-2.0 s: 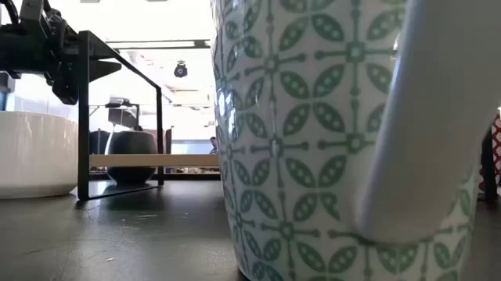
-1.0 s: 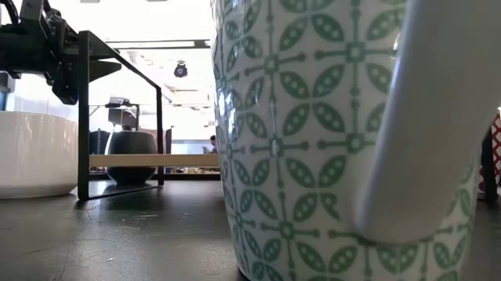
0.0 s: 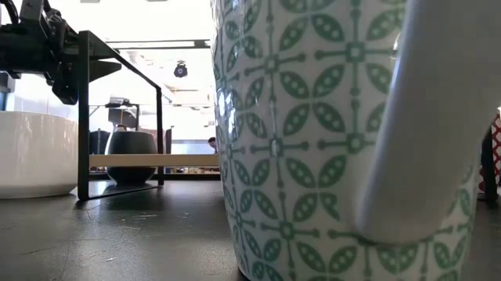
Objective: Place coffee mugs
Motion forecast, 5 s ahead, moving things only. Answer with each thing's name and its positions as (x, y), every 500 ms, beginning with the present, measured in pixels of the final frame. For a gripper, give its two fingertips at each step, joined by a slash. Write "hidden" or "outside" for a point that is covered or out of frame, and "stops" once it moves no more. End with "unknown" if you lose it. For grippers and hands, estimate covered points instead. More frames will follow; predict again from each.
black robot gripper: (121, 67)/(119, 53) (121, 67)/(119, 53) (121, 67)/(119, 53) (121, 67)/(119, 53) (121, 67)/(119, 53) (121, 67)/(119, 53) (121, 64)/(119, 50) (120, 50)/(117, 34) (117, 65)/(112, 56) (114, 81)/(108, 78) (111, 96)/(103, 99)

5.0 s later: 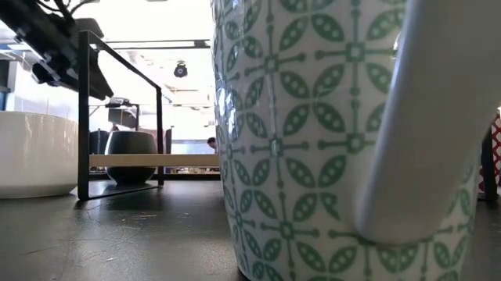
dark gray mug: (132, 158) (132, 158) (132, 158) (132, 158) (128, 158) (128, 148) (147, 129) (167, 114) (190, 111) (197, 113) (194, 117)
black robot gripper: (111, 96)/(103, 99) (129, 117)/(122, 118) (141, 122)/(133, 122) (137, 135)/(129, 136) (135, 144)/(128, 142) (134, 139)/(130, 137) (151, 118)/(148, 118) (169, 101)/(166, 100) (194, 96)/(191, 95) (201, 95)/(199, 94) (196, 96)/(195, 95)

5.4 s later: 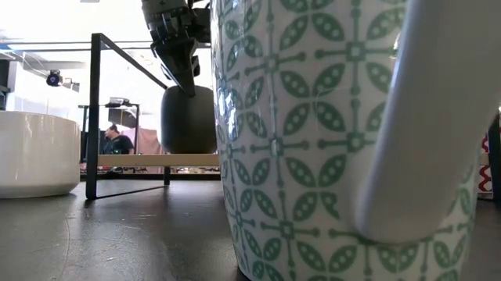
black robot gripper: (193, 97)/(192, 95) (190, 96)/(191, 94) (188, 95)/(191, 93) (194, 87)/(196, 85) (210, 78)/(206, 77) (219, 83)/(212, 82) (224, 91)/(215, 89) (229, 101)/(219, 99) (237, 120)/(229, 118) (237, 120)/(234, 119) (243, 102)/(240, 101)

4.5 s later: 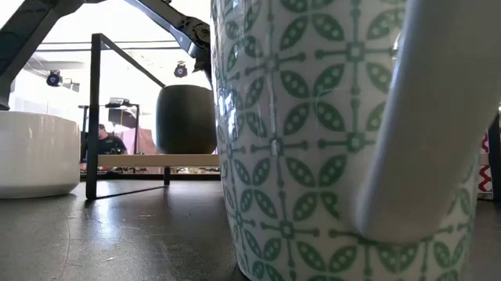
black robot gripper: (237, 120)/(234, 119) (243, 102)/(240, 101) (248, 84)/(245, 84) (243, 88)/(240, 87) (239, 92)/(236, 92) (236, 95)/(233, 94) (237, 94)/(232, 93) (240, 88)/(232, 86) (242, 65)/(234, 64) (235, 45)/(228, 44) (215, 47)/(210, 44)

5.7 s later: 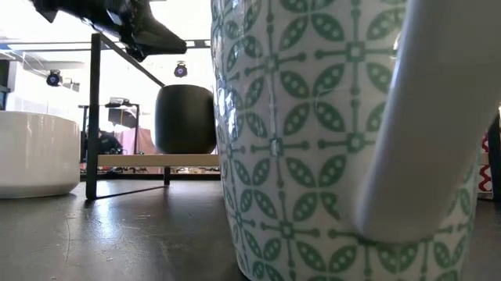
black robot gripper: (186, 49)/(186, 44) (188, 57)/(189, 52) (190, 64)/(193, 59) (187, 71)/(190, 65) (183, 77)/(186, 72) (178, 80)/(181, 75) (174, 82)/(177, 78) (170, 84)/(173, 79) (169, 82)/(172, 77) (173, 73)/(176, 68) (177, 64)/(180, 58)

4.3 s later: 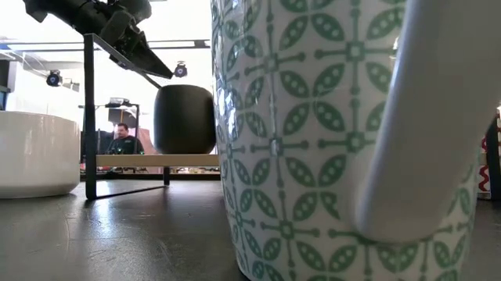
black robot gripper: (171, 78)/(173, 74) (178, 65)/(180, 59) stops

